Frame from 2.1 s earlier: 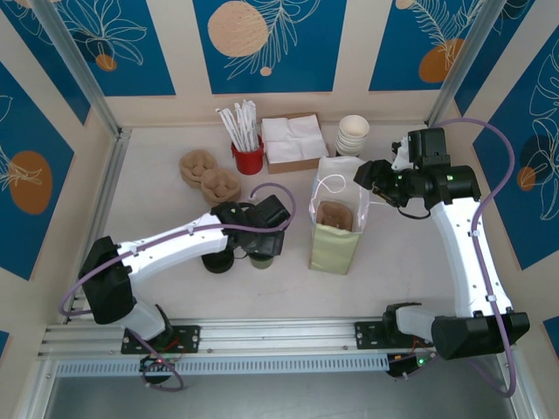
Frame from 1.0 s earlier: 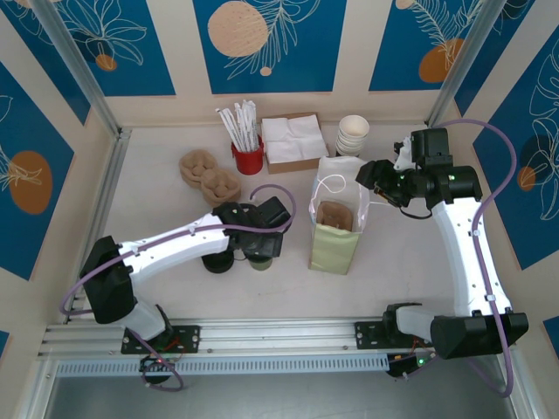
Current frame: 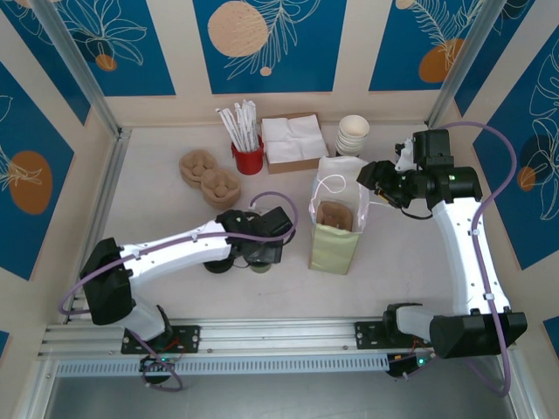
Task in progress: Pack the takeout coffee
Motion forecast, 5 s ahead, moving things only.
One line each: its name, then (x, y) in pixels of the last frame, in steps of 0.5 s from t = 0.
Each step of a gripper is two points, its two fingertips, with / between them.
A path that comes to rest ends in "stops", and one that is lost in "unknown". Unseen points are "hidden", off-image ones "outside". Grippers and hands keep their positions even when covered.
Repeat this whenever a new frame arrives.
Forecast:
green coffee cup with black lid: (259, 257) (259, 257) (259, 257) (260, 256) (265, 244) (274, 212) (285, 191) (310, 193) (319, 195) (325, 197) (330, 199)
robot's left gripper: (247, 247)/(272, 251) (246, 248)/(271, 250) (247, 248)/(271, 250) (248, 246)/(271, 249) (252, 237)/(274, 242) (254, 202)/(278, 209) (264, 179)/(289, 187) (290, 180)/(314, 189) (300, 183)/(323, 192) (305, 184)/(328, 194) (317, 188)/(338, 201)
robot's right gripper: (361, 180)/(376, 191) (361, 180)/(377, 191) (362, 180)/(378, 191) (363, 181)/(378, 192) (365, 184)/(380, 195) (365, 186)/(379, 196) (366, 194)/(371, 198) (359, 199)/(360, 203) (347, 195)/(352, 204) (371, 176)/(382, 188) (370, 177)/(383, 188)

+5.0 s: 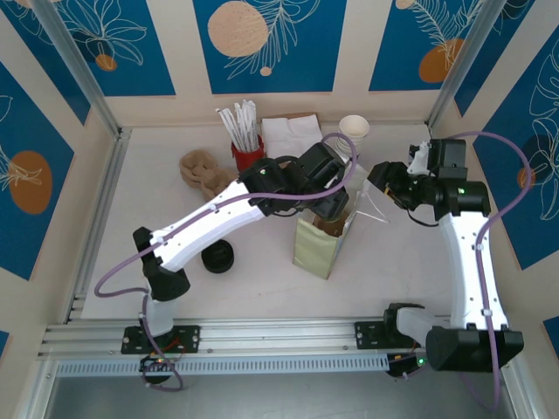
green coffee cup with black lid: (330, 199) (333, 201) (333, 205) (329, 204) (323, 201) (310, 200) (307, 200) (307, 200) (308, 200) (307, 203) (303, 208)
light green paper bag: (328, 219) (328, 219) (327, 217) (325, 218) (321, 218) (310, 214) (305, 212) (305, 212) (303, 214) (296, 219) (291, 223)
brown pulp cup carrier: (329, 224) (329, 224) (328, 223) (326, 223) (321, 223) (309, 220) (304, 219) (304, 219) (302, 221) (295, 226) (290, 231)
robot's left gripper: (317, 188)/(338, 201) (322, 189)/(342, 202) (324, 192)/(343, 206) (320, 191)/(339, 203) (316, 187)/(335, 199) (298, 184)/(317, 194) (299, 186)/(317, 196) (299, 186)/(317, 196) (298, 185)/(317, 196) (300, 189)/(319, 200) (296, 193)/(314, 205)
robot's right gripper: (371, 177)/(383, 188) (363, 181)/(374, 192) (361, 184)/(368, 193) (358, 197)/(359, 198) (352, 197)/(353, 198) (332, 189)/(334, 191) (347, 157)/(361, 165) (329, 161)/(345, 164) (324, 159)/(325, 159) (314, 170)/(315, 170) (311, 176)/(311, 176)

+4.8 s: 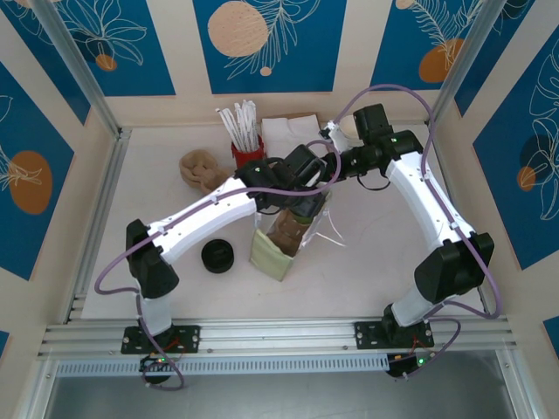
green coffee cup with black lid: (305, 205) (300, 211) (296, 216) (295, 216) (295, 214) (294, 209) (289, 204) (288, 203) (289, 202) stops
light green paper bag: (291, 223) (291, 223) (289, 221) (288, 220) (288, 217) (287, 209) (284, 206) (282, 207) (283, 210) (285, 213) (286, 217)
brown pulp cup carrier: (290, 230) (290, 231) (286, 230) (286, 230) (285, 227) (283, 222) (279, 218) (276, 219) (279, 220) (283, 220) (285, 223)
robot's left gripper: (297, 193)/(315, 204) (292, 197)/(310, 208) (288, 201)/(306, 212) (288, 199)/(305, 211) (289, 198)/(307, 210) (288, 194)/(306, 205) (283, 191)/(301, 199) stops
robot's right gripper: (311, 175)/(311, 175) (314, 176)/(315, 176) (316, 177)/(316, 177) (315, 176)/(316, 176) (316, 173)/(316, 173) (314, 163)/(314, 163) (314, 161)/(314, 161) (312, 166)/(312, 166) (319, 146)/(330, 149) (323, 174)/(336, 183) (323, 191)/(324, 191)

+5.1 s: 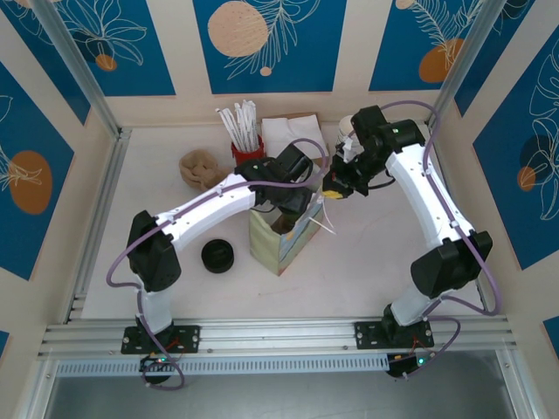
green coffee cup with black lid: (293, 203) (294, 215) (290, 230) (289, 233) (289, 234) (290, 232) (292, 229) (294, 225) (294, 219) (294, 213) (294, 208)
light green paper bag: (286, 218) (283, 234) (280, 247) (280, 250) (280, 247) (280, 243) (282, 241) (284, 240) (286, 232) (287, 223) (289, 215)
brown pulp cup carrier: (286, 223) (285, 239) (284, 253) (284, 255) (285, 252) (286, 247) (287, 246) (289, 244) (289, 238) (289, 230) (290, 224)
robot's left gripper: (284, 194)/(303, 201) (283, 201)/(302, 209) (280, 215)/(297, 226) (279, 221)/(295, 232) (282, 219)/(297, 233) (284, 217)/(299, 231) (284, 213)/(301, 226) (285, 212)/(302, 224) (286, 212)/(302, 226) (286, 200)/(303, 213) (281, 194)/(299, 207)
robot's right gripper: (323, 194)/(323, 194) (323, 213)/(323, 213) (320, 220)/(320, 220) (320, 225)/(320, 225) (318, 220)/(318, 220) (320, 199)/(328, 200) (319, 201)/(330, 203) (317, 210)/(322, 211) (329, 215)/(329, 215) (323, 195)/(323, 195) (320, 194)/(320, 194)

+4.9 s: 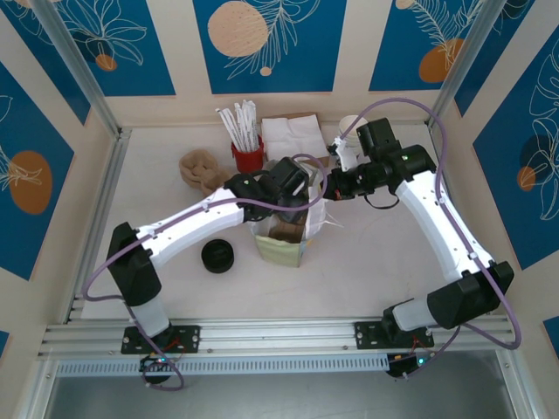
green coffee cup with black lid: (293, 209) (296, 208) (300, 214) (302, 217) (306, 218) (312, 217) (313, 216) (312, 220) (309, 221) (307, 222) (304, 222)
light green paper bag: (288, 216) (292, 215) (294, 219) (297, 221) (302, 222) (307, 223) (307, 222) (305, 220) (303, 219) stops
brown pulp cup carrier: (289, 224) (292, 223) (293, 225) (296, 227) (300, 228) (304, 228) (305, 228) (304, 227) (302, 226) stops
robot's left gripper: (280, 194)/(298, 206) (284, 194)/(302, 205) (291, 199)/(308, 210) (295, 203)/(312, 214) (298, 204)/(314, 215) (304, 205)/(320, 216) (305, 205)/(321, 216) (307, 204)/(323, 215) (306, 205)/(322, 216) (305, 209)/(321, 219) (304, 209)/(320, 220)
robot's right gripper: (320, 193)/(320, 193) (322, 195)/(322, 195) (330, 199)/(330, 199) (333, 200)/(333, 200) (338, 203)/(338, 203) (346, 202)/(346, 202) (344, 199)/(344, 199) (338, 198)/(339, 198) stops

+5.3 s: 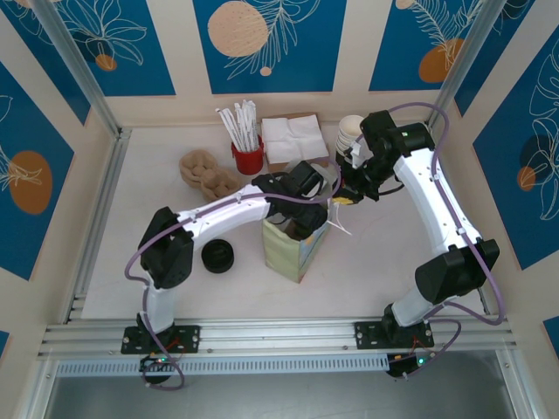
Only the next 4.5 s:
green coffee cup with black lid: (304, 223) (306, 224) (307, 226) (306, 228) (307, 225) (303, 213) (301, 205) (300, 207) (293, 208) (288, 209)
light green paper bag: (299, 221) (299, 224) (299, 227) (301, 229) (302, 226) (302, 219) (300, 213) (294, 210) (286, 210) (280, 211)
brown pulp cup carrier: (299, 228) (299, 230) (299, 232) (301, 234) (302, 232) (300, 229) (299, 224) (297, 221) (290, 220) (284, 221)
robot's left gripper: (299, 207)/(319, 219) (297, 205)/(322, 218) (297, 204)/(321, 217) (305, 195)/(329, 208) (308, 172)/(332, 182) (259, 131)/(288, 133) (238, 144)/(267, 144) (214, 135)/(244, 132) (204, 131)/(236, 127) (202, 126)/(234, 122)
robot's right gripper: (333, 200)/(334, 200) (335, 206)/(335, 206) (339, 208)/(340, 208) (342, 207)/(342, 207) (341, 205)/(342, 205) (337, 195)/(337, 195) (331, 192)/(331, 192) (321, 184)/(321, 184) (310, 186)/(311, 186) (304, 180)/(309, 182)

